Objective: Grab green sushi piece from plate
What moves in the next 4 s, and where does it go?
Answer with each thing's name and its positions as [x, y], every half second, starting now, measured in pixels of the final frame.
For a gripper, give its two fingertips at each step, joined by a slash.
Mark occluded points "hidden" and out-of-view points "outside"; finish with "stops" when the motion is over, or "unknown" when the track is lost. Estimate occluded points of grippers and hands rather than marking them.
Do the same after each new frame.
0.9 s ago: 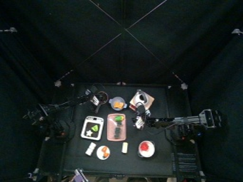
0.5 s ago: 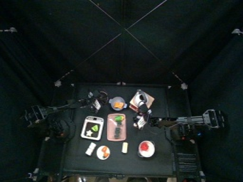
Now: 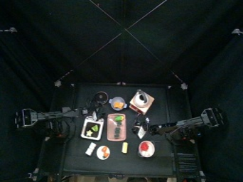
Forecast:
robot's left gripper: [107, 107]/[109, 115] [107, 118]/[107, 126] [105, 118]/[105, 126] [97, 117]/[97, 125] [96, 112]/[97, 120] [95, 110]/[97, 118] [96, 113]/[97, 120] stops
robot's right gripper: [130, 130]/[134, 124] [124, 132]/[127, 126] [120, 127]/[125, 121] [117, 125]/[122, 119] [115, 123]/[121, 118] [115, 127]/[120, 121] [116, 128]/[122, 122] [116, 127]/[122, 122] [115, 125]/[121, 121]

